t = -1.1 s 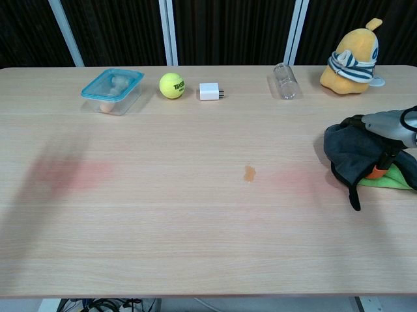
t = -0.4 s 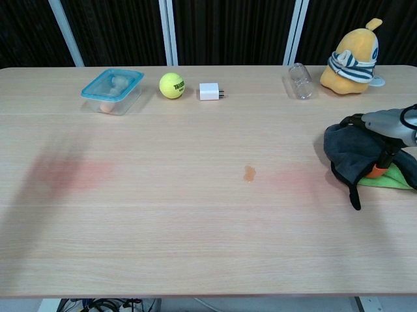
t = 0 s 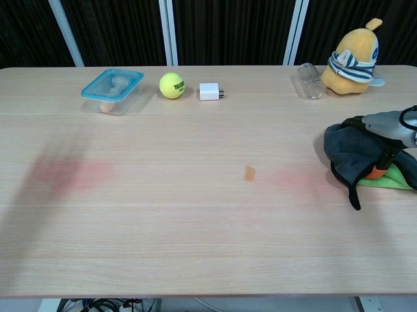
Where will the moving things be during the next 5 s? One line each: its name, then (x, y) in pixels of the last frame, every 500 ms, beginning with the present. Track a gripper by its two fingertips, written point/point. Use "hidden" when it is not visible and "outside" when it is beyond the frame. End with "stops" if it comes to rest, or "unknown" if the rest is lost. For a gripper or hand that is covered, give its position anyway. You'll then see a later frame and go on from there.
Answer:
dark gray and green cloth: (371, 161) (372, 162) (357, 160) (300, 152) (243, 167) (241, 182) (278, 173) (271, 180) (242, 188) (276, 168) (285, 160)
clear glass: (311, 81) (310, 81) (302, 81) (294, 81) (290, 81) (290, 81) (292, 81) (298, 81) (305, 81) stops
robot gripper: (362, 177)/(334, 135) (362, 168)/(345, 144) (343, 158)/(337, 149) (288, 151)/(283, 142) (232, 166)/(228, 158) (232, 180)/(228, 171) (269, 171)/(265, 162) (260, 181)/(257, 172) (232, 190)/(229, 181) (268, 170)/(265, 161) (276, 161)/(273, 153)

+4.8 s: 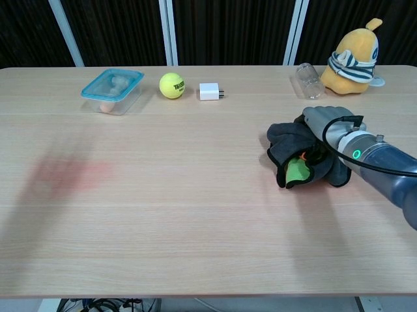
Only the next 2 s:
dark gray and green cloth: (306, 155) (252, 167) (264, 159) (331, 139) (343, 145)
clear glass: (309, 81) (302, 81) (296, 81) stops
robot gripper: (298, 156)/(295, 148) (243, 169)/(241, 161) (256, 161)/(253, 152) (319, 138)/(315, 130) (351, 139)/(342, 90)

